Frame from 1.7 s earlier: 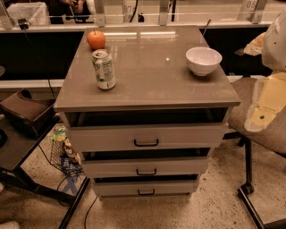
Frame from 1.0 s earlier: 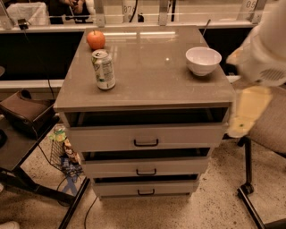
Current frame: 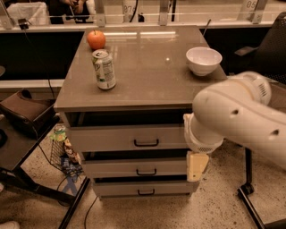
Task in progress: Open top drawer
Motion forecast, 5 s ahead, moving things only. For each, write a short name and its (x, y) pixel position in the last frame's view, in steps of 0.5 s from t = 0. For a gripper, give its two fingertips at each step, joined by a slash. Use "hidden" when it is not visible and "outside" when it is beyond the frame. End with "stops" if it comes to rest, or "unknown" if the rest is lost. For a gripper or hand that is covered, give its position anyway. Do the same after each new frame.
gray drawer with black handle: (147, 131) (147, 131) (147, 131) (147, 131) (147, 131) (147, 131) (147, 131) (146, 133) (147, 137) (147, 138) (146, 140)
robot gripper with yellow fingers: (193, 180)/(185, 116) (186, 184)/(178, 121) (180, 187)/(172, 127) (169, 192)/(161, 135) (159, 193)/(152, 138) (151, 187)/(147, 138) (145, 173)/(146, 141) (146, 155)/(146, 148) (146, 161)/(146, 154) (147, 161)/(147, 154) (148, 164)/(148, 157)

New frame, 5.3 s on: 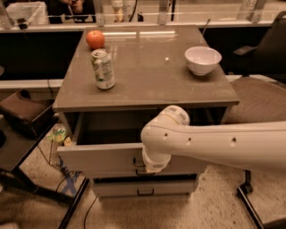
robot gripper with yellow fingers: (149, 165)/(149, 159) (151, 165)/(151, 158) (152, 167)/(152, 161) (156, 170)/(155, 163) (158, 168)/(157, 162) (160, 161)/(159, 155) (164, 144)/(163, 138) (177, 131)/(175, 126) (190, 130)/(189, 125) (189, 135)/(188, 129) (184, 143)/(183, 138)

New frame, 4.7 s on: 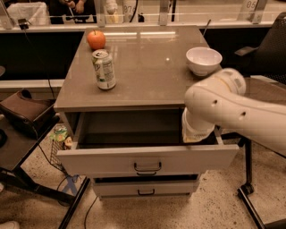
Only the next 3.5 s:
gray drawer with black handle: (147, 143) (148, 144) (148, 146) (148, 149) (149, 157) (150, 164) (150, 165) (150, 168)
robot gripper with yellow fingers: (187, 139)/(185, 134) (183, 144)/(181, 139) (183, 149)/(181, 144) (185, 155)/(183, 150) (187, 165)/(185, 160) (189, 173)/(187, 168) (191, 177)/(186, 164) (196, 189)/(184, 151)

